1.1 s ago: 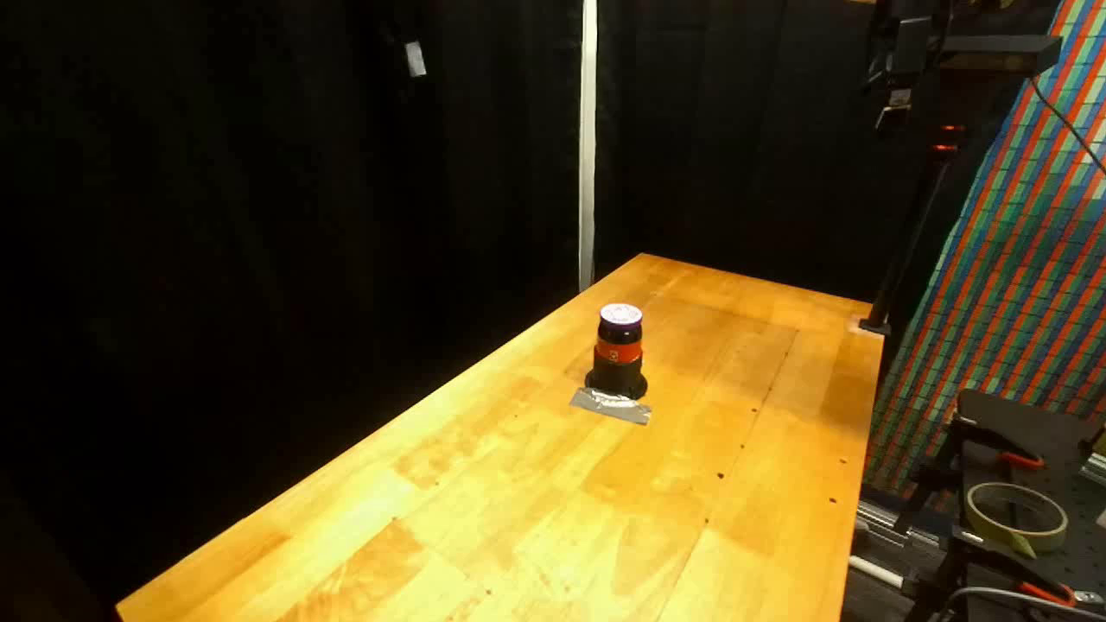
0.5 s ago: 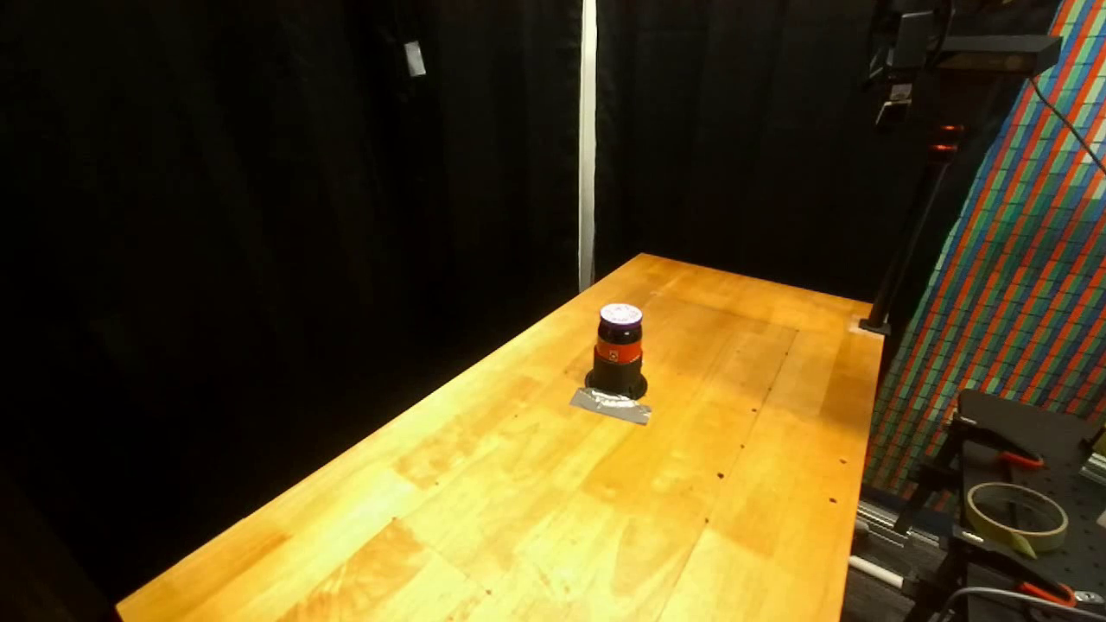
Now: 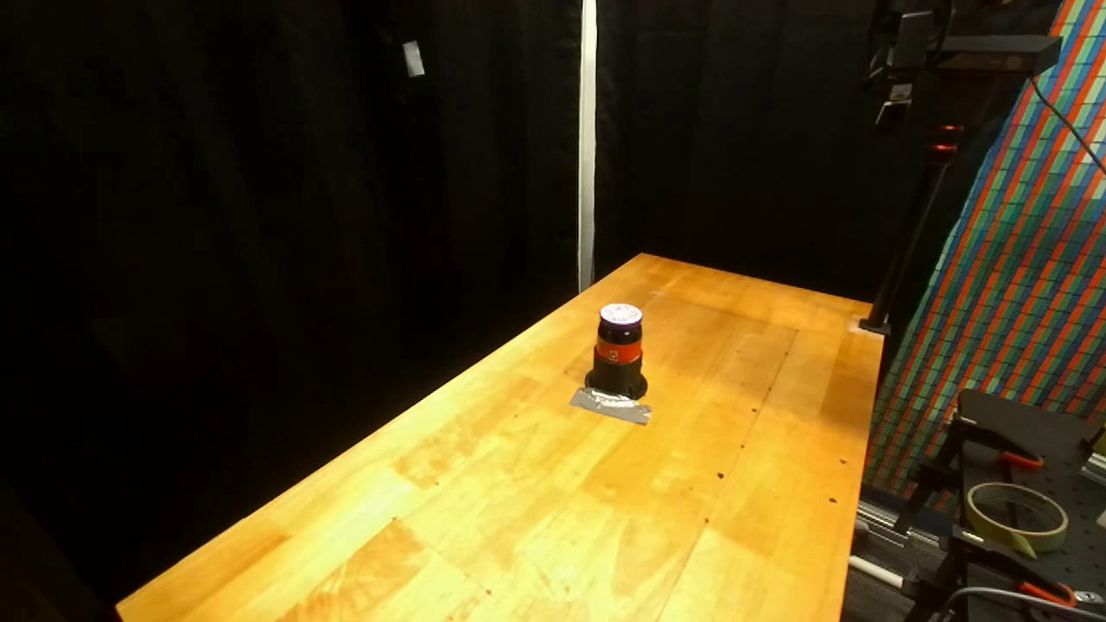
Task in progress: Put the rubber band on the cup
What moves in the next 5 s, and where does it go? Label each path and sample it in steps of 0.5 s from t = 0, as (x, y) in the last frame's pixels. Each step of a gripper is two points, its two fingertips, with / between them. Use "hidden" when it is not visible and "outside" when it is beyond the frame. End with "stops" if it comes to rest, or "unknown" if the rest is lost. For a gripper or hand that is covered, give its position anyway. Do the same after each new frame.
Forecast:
white rubber band: (893, 119) (893, 119) (862, 129) (768, 164) (665, 219) (628, 261) (608, 285) (613, 302) (621, 310) stops
gripper: (886, 134)/(893, 125) (886, 134)/(893, 125) (882, 137)/(889, 129) (767, 176)/(761, 180) (674, 226)/(652, 242) (641, 260)/(617, 280) (621, 284)/(598, 306) (619, 306)/(598, 328) (644, 311)/(624, 331) (631, 317)/(612, 337) (628, 320)/(610, 340)

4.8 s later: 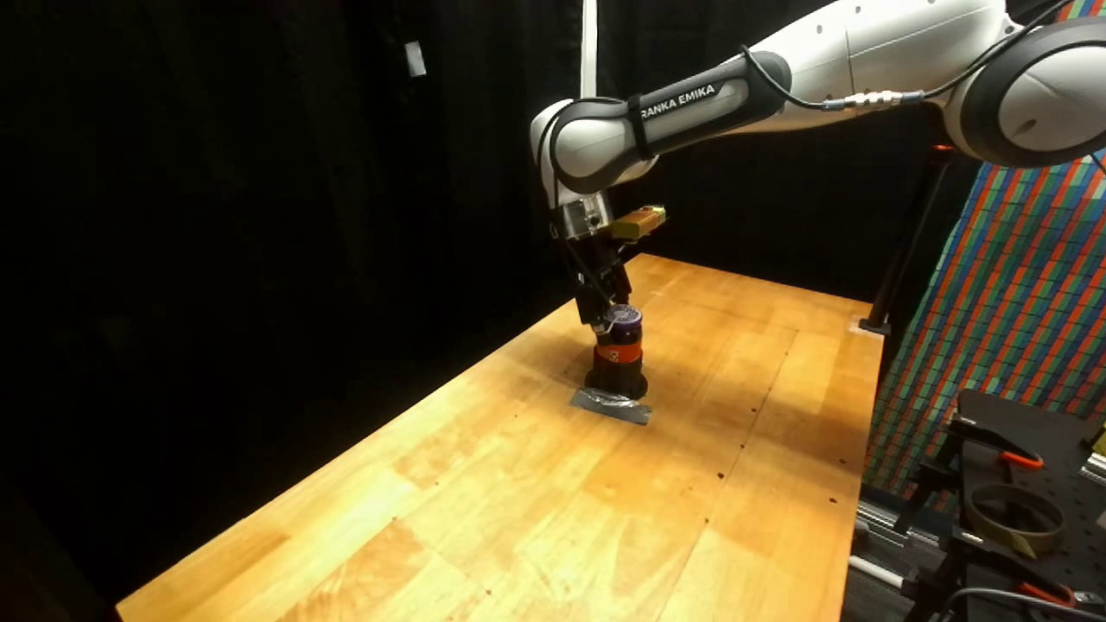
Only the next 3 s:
gripper: (628, 323)/(609, 344) (633, 313)/(615, 333) (645, 327)/(630, 348) (656, 321)/(641, 343) (670, 336)/(659, 352) (660, 350)/(658, 354) (651, 329)/(649, 331)

